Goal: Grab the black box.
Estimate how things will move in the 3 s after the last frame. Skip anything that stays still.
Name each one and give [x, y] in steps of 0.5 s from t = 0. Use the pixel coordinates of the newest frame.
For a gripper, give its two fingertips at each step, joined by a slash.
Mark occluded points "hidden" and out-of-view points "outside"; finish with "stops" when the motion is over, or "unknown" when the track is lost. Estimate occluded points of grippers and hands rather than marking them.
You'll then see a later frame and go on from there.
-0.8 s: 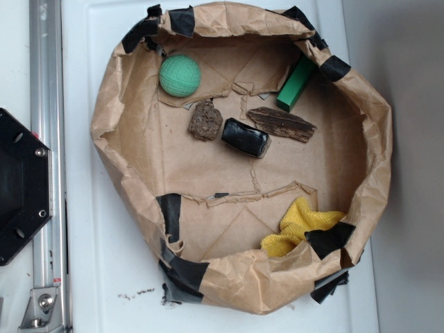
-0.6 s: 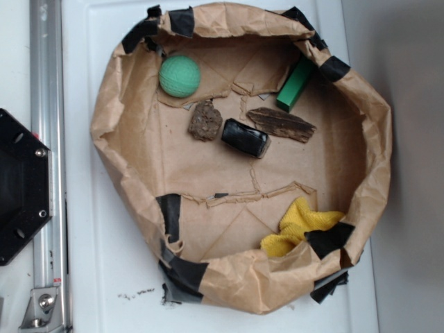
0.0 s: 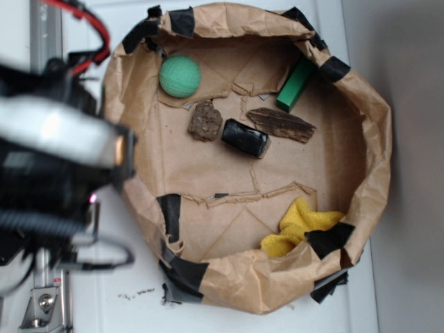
brown piece of wood: [282, 124] [282, 124] [282, 124] [282, 124] [284, 128] [286, 132] [288, 135]
black robot gripper: [75, 118]/[69, 184] [107, 98]/[97, 163] [172, 101]/[162, 160] [238, 103]/[226, 157] [227, 87]/[216, 134] [196, 66]/[187, 106] [178, 53]/[170, 89]

